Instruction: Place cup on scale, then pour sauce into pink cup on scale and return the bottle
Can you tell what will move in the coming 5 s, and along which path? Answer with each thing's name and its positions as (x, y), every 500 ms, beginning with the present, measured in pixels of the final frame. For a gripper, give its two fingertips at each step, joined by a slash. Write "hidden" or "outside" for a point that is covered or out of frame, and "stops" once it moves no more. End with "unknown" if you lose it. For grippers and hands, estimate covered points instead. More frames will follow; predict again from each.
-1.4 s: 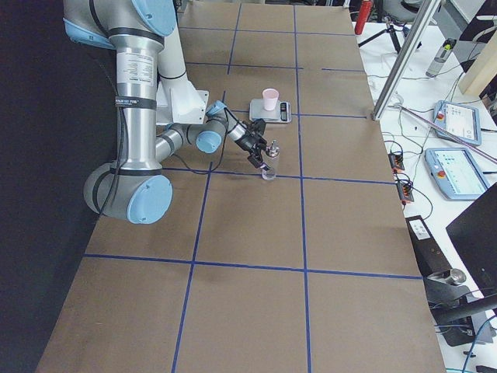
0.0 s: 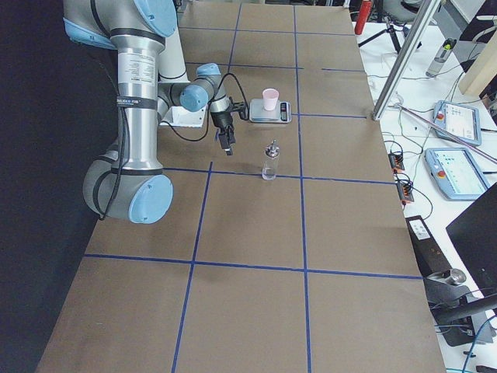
robot's right gripper: (233, 144)/(230, 155) (231, 132)/(231, 144) (247, 130)/(249, 146) (265, 158)/(272, 180) (271, 205)/(277, 232) (269, 233)/(275, 261) (268, 239)/(273, 267) (270, 239)/(275, 267) (271, 238)/(276, 266) (280, 246)/(283, 275) (284, 249)/(286, 277)

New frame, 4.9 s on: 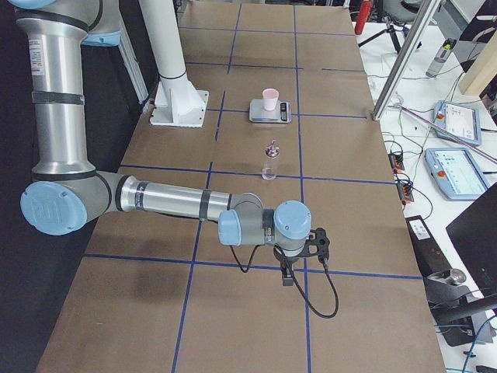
robot's right gripper: (284, 249)/(286, 278) (284, 249)/(286, 277) (285, 248)/(287, 277) (284, 248)/(287, 277) (284, 249)/(286, 277) (284, 248)/(286, 276) (285, 248)/(287, 276) (285, 247)/(287, 275) (285, 247)/(287, 275) (286, 242)/(288, 270) (285, 233)/(287, 261)

